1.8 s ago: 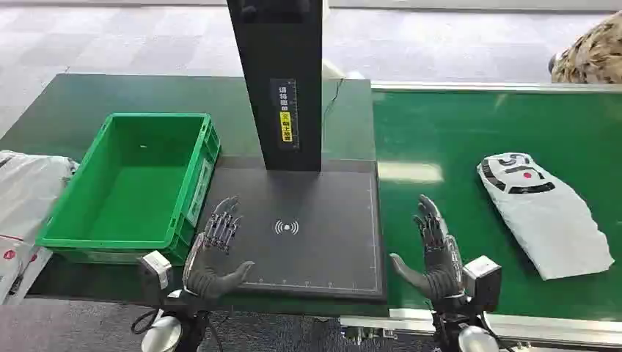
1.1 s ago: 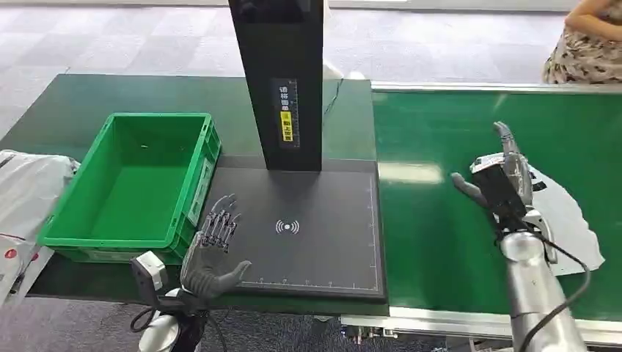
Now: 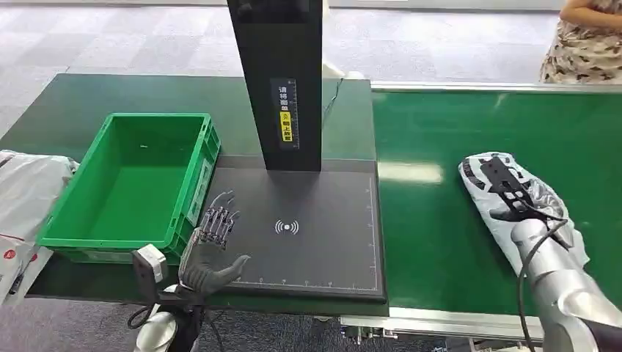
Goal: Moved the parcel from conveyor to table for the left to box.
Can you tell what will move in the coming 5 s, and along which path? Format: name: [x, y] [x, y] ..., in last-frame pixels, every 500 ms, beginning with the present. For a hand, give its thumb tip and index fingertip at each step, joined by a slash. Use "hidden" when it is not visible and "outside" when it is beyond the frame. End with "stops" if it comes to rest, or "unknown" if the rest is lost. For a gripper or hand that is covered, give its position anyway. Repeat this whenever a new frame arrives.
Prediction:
white plastic parcel with black SF logo: [524, 213] [519, 215] [507, 229] [499, 233] [493, 234] [487, 218] [480, 189] [473, 161] [378, 170] [335, 218] [320, 235]
left robot hand: [248, 258]/[232, 192] [243, 263]/[228, 197] [243, 271]/[228, 207] [241, 254]/[223, 192] [240, 254]/[222, 191] [239, 254]/[220, 191] [236, 256]/[217, 192] [234, 257]/[215, 193] [210, 239]/[171, 189] [227, 236]/[189, 186] [232, 239]/[198, 185]
right robot hand: [491, 214]/[505, 175] [481, 243]/[502, 205] [499, 241]/[505, 204] [485, 210]/[507, 161] [470, 232]/[486, 190] [466, 227]/[479, 189] [468, 205]/[481, 168] [470, 183]/[483, 148] [394, 181]/[390, 149] [346, 222]/[332, 197] [327, 231]/[312, 191]

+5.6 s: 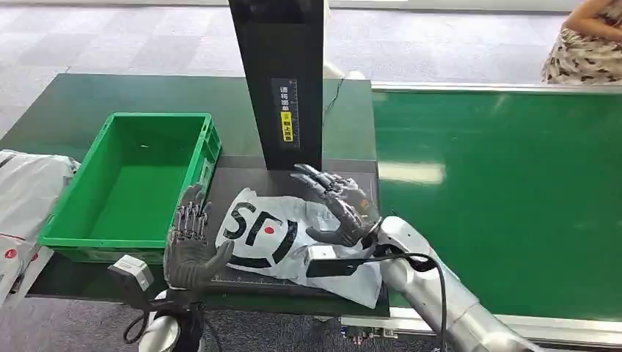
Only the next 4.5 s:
white plastic parcel with black SF logo: [303, 243] [303, 243] [301, 215] [262, 191] [224, 166] [185, 142] [128, 156] [106, 171] [105, 178] [105, 179]
left robot hand: [231, 243]/[201, 185] [292, 292]/[282, 220] [291, 253]/[306, 206] [252, 220]/[257, 185] [214, 188]/[208, 163] [176, 156]/[158, 142] [129, 160]/[110, 135] [106, 166]/[75, 115] [155, 179]/[107, 114] [222, 203]/[185, 140]
right robot hand: [308, 230]/[295, 166] [370, 209]/[415, 145] [390, 218]/[441, 159] [402, 223]/[457, 166] [414, 228]/[473, 173] [426, 233]/[489, 180] [421, 229]/[481, 174] [418, 231]/[477, 176] [417, 237]/[473, 181] [392, 247]/[431, 183]

